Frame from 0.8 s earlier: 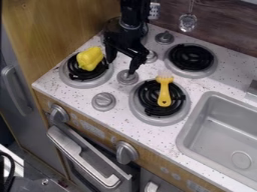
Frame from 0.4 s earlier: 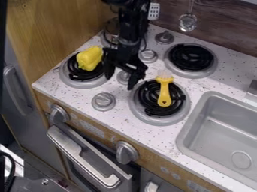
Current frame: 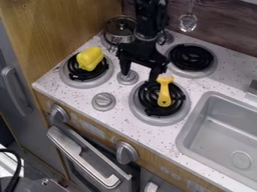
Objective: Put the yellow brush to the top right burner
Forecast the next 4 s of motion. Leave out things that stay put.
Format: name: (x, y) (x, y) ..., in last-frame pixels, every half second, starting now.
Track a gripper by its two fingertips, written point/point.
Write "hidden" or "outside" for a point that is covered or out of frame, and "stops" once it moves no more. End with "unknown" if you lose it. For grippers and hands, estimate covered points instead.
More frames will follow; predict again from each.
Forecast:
yellow brush: (164, 89) (164, 89) (164, 89) (166, 87) (166, 85) (177, 73) (194, 55) (192, 55) (190, 55)
black robot gripper: (125, 75)/(150, 87) (142, 82)/(168, 89) (151, 92)/(177, 96) (156, 91)/(176, 95) (158, 89)/(173, 93) (168, 77)/(182, 81) (186, 59)/(200, 62) (184, 58)/(198, 61) (182, 57)/(196, 61)

